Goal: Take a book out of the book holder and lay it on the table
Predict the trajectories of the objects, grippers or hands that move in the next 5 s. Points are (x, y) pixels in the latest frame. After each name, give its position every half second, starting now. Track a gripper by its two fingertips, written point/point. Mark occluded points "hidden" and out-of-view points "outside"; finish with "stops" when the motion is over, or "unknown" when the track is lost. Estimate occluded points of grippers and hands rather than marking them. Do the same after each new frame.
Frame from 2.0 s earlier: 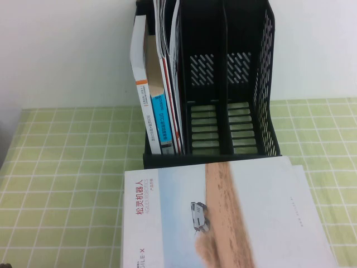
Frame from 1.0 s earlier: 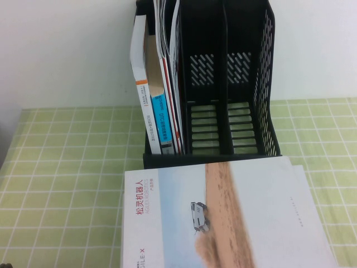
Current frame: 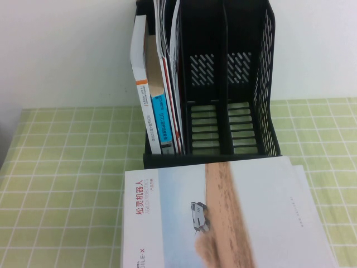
robot's left gripper: outside outside outside outside (123, 64)/(123, 64) (171, 49)/(171, 49) (133, 39)/(133, 39) (158, 35)/(158, 35) (170, 61)/(170, 61) (165, 60)/(165, 60) (162, 59)/(162, 59)
robot's right gripper: outside outside outside outside (305, 140)/(305, 140) (272, 101)/(272, 101) (197, 93)/(205, 88) (191, 73)/(205, 67) (192, 77)/(206, 71) (170, 70)/(183, 63) (171, 73)/(184, 66)

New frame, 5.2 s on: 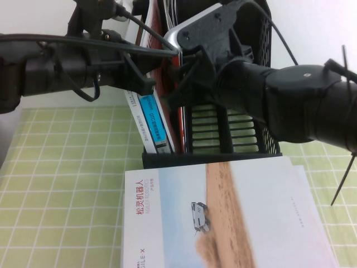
white and red brochure with robot arm cover: (179, 77) (178, 77) (177, 77) (176, 77) (175, 77) (175, 77) (176, 77) (185, 61) (211, 46) (247, 69) (272, 100)
robot's left gripper: (162, 58)/(162, 58) (161, 58)/(161, 58) (161, 57)/(161, 57) (161, 57)/(161, 57) (161, 57)/(161, 57) (161, 57)/(161, 57) (161, 57)/(161, 57) (160, 56)/(160, 56) (136, 10)/(136, 10) outside (37, 29)/(37, 29)
robot's right gripper: (171, 71)/(184, 64) (177, 56)/(190, 47) (179, 52)/(193, 43) (169, 86)/(181, 78) (174, 78)/(186, 71) (170, 74)/(183, 67) (171, 95)/(182, 88) (172, 63)/(173, 63) outside (175, 7)/(175, 6) (271, 94)/(271, 93)

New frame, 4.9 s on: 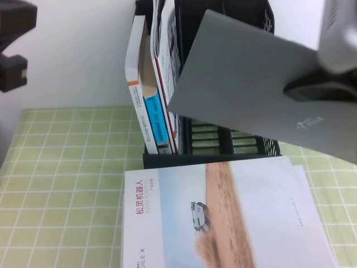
white and red brochure with robot arm cover: (277, 88) (255, 146) (234, 204) (231, 219) (233, 222) stops
robot's left gripper: (33, 10)/(33, 10) (13, 49)/(13, 49) outside outside outside outside (25, 221)/(25, 221) (16, 259)/(16, 259) outside (7, 257)/(7, 257) (7, 256)/(7, 256)
robot's right gripper: (283, 86)/(283, 86) (170, 157)/(170, 156) (183, 226)/(183, 226) (201, 248)/(201, 240) outside/(196, 228) (154, 224)/(184, 186) (259, 197)/(274, 178) (280, 222)/(280, 222) (285, 182)/(286, 182) (302, 182)/(302, 182) (301, 183)/(301, 183)

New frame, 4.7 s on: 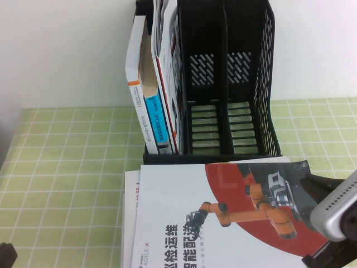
robot's left gripper: (5, 253)/(5, 253) (4, 253)/(4, 253) outside outside stops
robot's right gripper: (301, 183)/(301, 183) (301, 183)/(301, 183) (301, 184)/(301, 184) (300, 184)/(301, 184) (300, 184)/(300, 184) (344, 129)/(344, 129) outside outside outside outside outside

